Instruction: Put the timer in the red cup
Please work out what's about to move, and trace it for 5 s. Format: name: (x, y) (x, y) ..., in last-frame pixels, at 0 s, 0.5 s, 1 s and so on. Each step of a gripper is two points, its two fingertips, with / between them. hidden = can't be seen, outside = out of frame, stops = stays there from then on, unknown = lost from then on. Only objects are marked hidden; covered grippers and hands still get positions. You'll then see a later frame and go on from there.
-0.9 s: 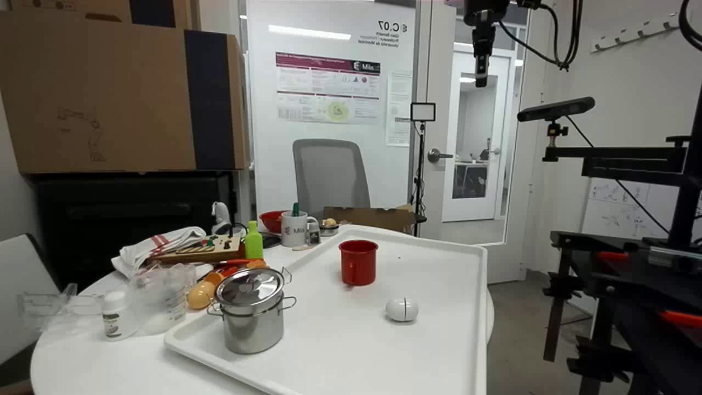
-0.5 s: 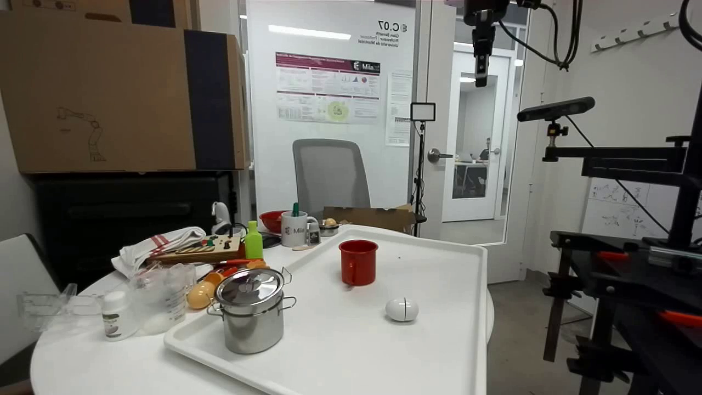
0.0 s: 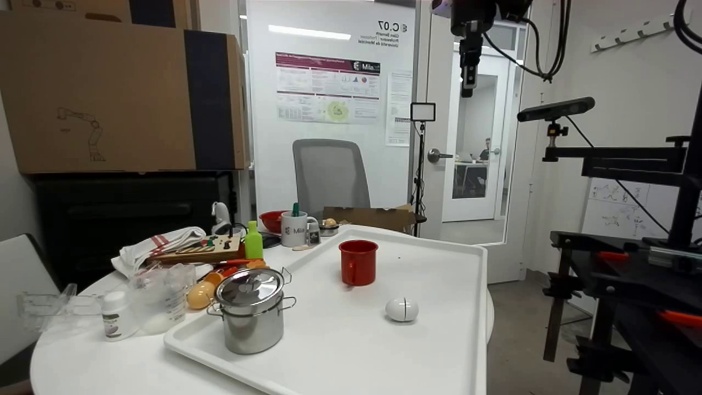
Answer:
gripper: (465, 98)/(468, 90) (436, 125)/(447, 118) (416, 169)/(428, 169) (416, 172)/(427, 173) (400, 191)/(410, 196) (384, 237)/(391, 252) (391, 267)/(397, 287) (389, 268)/(395, 288) (393, 282)/(400, 301) (397, 306)/(407, 327) (401, 319)/(407, 332)

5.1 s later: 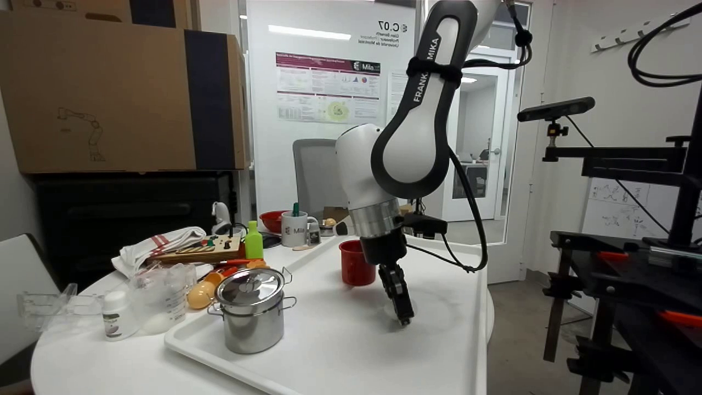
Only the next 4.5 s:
white egg-shaped timer: (400, 308) (384, 281) (374, 260) (367, 242) (359, 223) (365, 212) (367, 220) (362, 223) (359, 224) (359, 244)
gripper: (401, 322)/(406, 332) (393, 310)/(393, 311) (373, 274)/(373, 276) (366, 267)/(367, 269) (360, 249)/(360, 250) (369, 230)/(368, 231) (372, 241)/(372, 243) (366, 244)/(366, 245) (362, 243)/(361, 246) (362, 237)/(361, 249)

